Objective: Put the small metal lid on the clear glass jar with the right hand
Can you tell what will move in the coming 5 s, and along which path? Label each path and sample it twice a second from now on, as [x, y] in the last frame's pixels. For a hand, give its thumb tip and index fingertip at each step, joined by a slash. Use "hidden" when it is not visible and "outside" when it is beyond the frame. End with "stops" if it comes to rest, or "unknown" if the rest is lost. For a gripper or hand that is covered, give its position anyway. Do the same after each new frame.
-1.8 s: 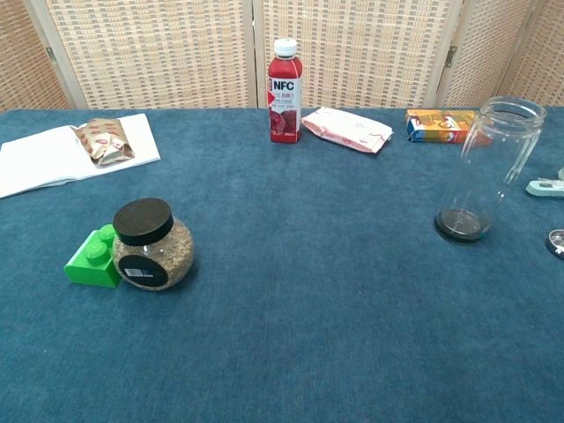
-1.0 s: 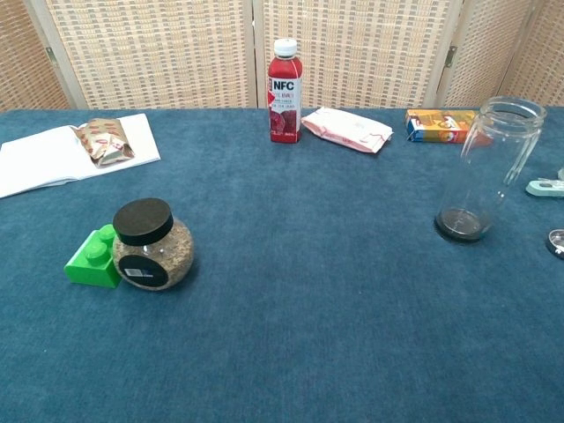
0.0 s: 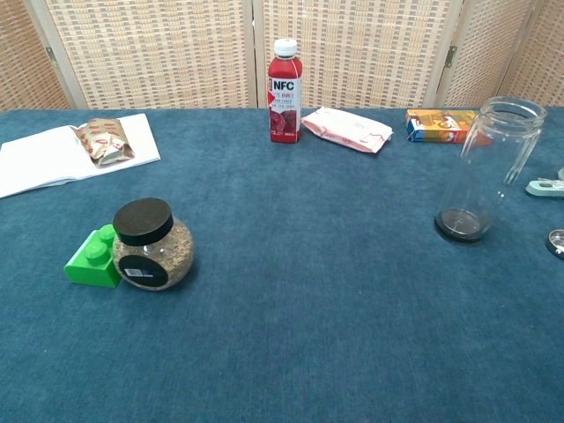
small round metal lid: [562, 244] [562, 244] [562, 244] [562, 244] [562, 244] [562, 244] [562, 244] [562, 237] [562, 211] [562, 172] [562, 119]
right hand: outside outside [562, 238]/[562, 225] [562, 241]/[562, 229] [562, 241]/[562, 230] [562, 241]/[562, 231] [562, 241]/[562, 232] [562, 231]/[562, 220] [562, 204]/[562, 190] [562, 162]/[562, 148] [562, 107]/[562, 93]

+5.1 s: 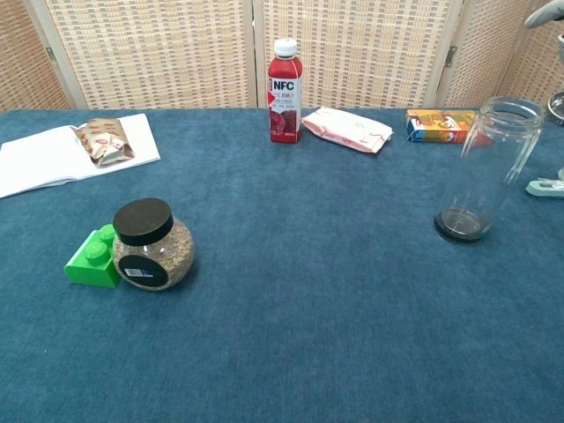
small round metal lid: [562, 108] [545, 97] [519, 112] [512, 119] stops
right hand: [562, 96]/[562, 81] [540, 85]/[561, 69] [517, 101]/[535, 83] [534, 105]/[525, 79] [559, 118]/[556, 85] [562, 130]/[544, 98] [559, 139]/[529, 109] [556, 143]/[527, 112] [554, 142]/[525, 111] [553, 134]/[530, 102] [562, 120]/[562, 85]

